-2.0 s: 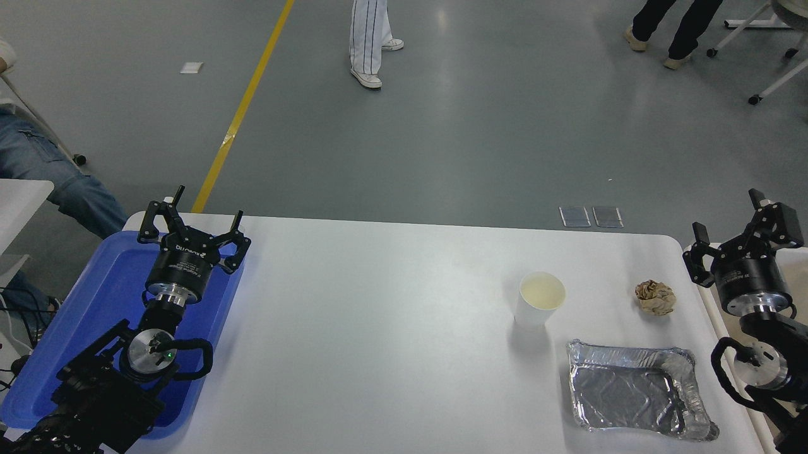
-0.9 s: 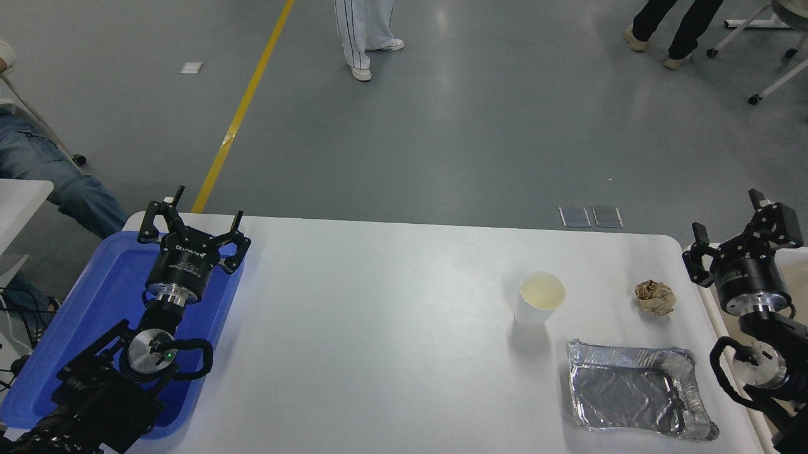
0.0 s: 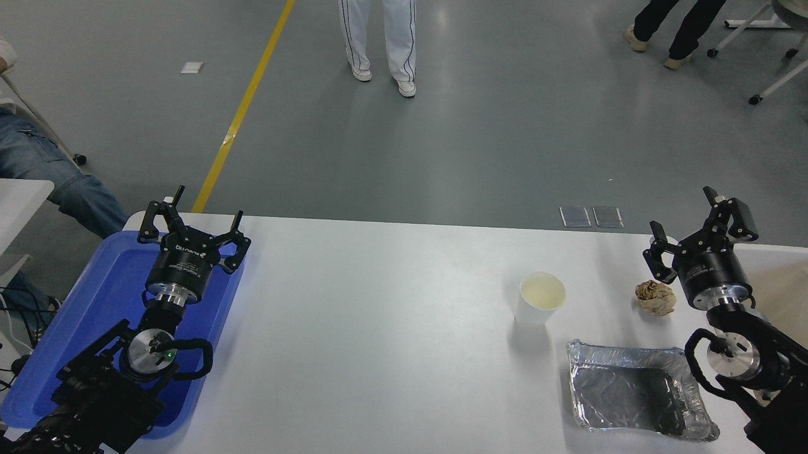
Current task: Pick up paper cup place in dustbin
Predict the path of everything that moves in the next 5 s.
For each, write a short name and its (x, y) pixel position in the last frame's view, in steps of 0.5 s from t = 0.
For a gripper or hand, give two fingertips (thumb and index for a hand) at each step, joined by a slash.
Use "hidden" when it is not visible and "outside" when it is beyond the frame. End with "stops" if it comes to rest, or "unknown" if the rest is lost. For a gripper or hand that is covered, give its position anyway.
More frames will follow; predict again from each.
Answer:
robot's right gripper: (705, 190)/(655, 221) (683, 185)/(642, 222) (665, 178)/(648, 224) (648, 181)/(656, 225) (653, 214)/(685, 256) (654, 203)/(701, 239) (619, 169)/(683, 177) (585, 121)/(654, 114) (588, 128)/(658, 118) (590, 163)/(658, 155) (577, 217)/(640, 211)

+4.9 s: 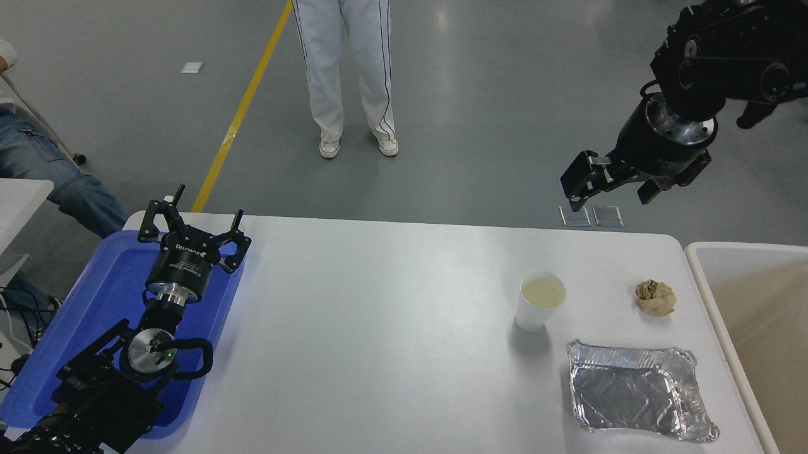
white paper cup: (539, 300) (539, 300) (539, 300) (539, 300) (539, 300) (539, 300) (539, 301) (543, 300) (570, 274) (599, 238) (621, 202)
robot's right gripper: (578, 205)/(642, 200) (567, 263)/(625, 260) (557, 273)/(606, 270) (542, 282)/(587, 279) (540, 288)/(584, 287) (550, 292)/(574, 291) (561, 300)/(561, 300) (561, 305)/(561, 305) (595, 281)/(595, 281) (624, 234)/(624, 234) (646, 195)/(646, 195)

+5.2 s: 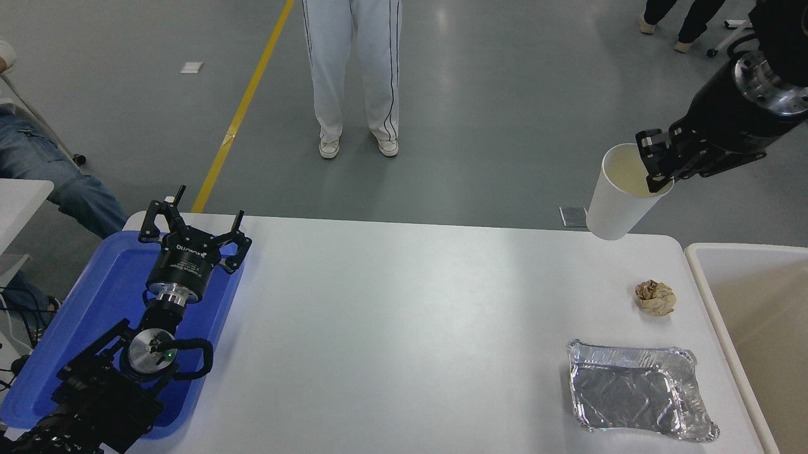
white paper cup: (627, 190) (694, 204) (769, 245) (803, 282) hidden hidden hidden hidden hidden hidden hidden
human hand on the right: outside outside outside outside outside outside outside outside (346, 8)/(352, 13) (349, 23)/(357, 28) (357, 30)/(365, 35)
robot's right gripper: (655, 188)/(655, 188) (719, 202)/(719, 202) (807, 245)/(807, 245) outside outside outside outside outside outside outside outside

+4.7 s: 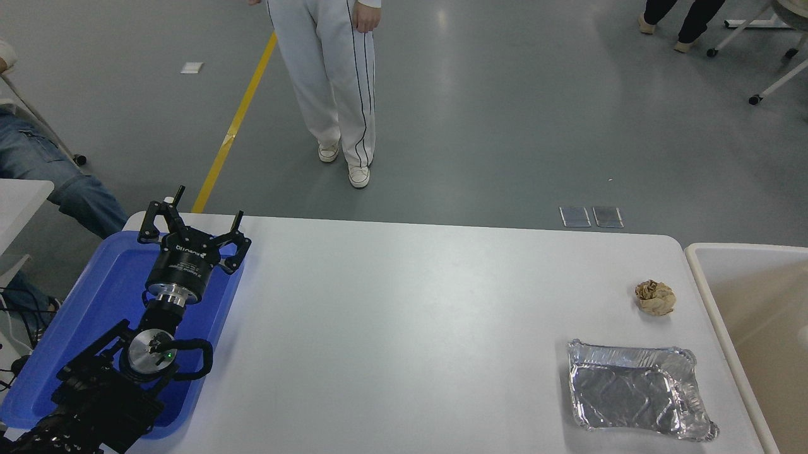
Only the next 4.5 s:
human hand on the left: (259, 1)/(251, 4) (254, 10)/(251, 15) (247, 12)/(243, 18) (244, 12)/(239, 18) (244, 11)/(239, 17) outside outside outside outside outside
human hand on the right: (353, 26)/(361, 32) (359, 31)/(367, 38) (344, 28)/(352, 34) (338, 26)/(345, 33) stops
robot's right gripper: outside outside outside outside (802, 338)/outside (788, 349)/outside (773, 304)/outside (733, 261)/outside (666, 222)/(738, 224) (625, 221)/(696, 215)

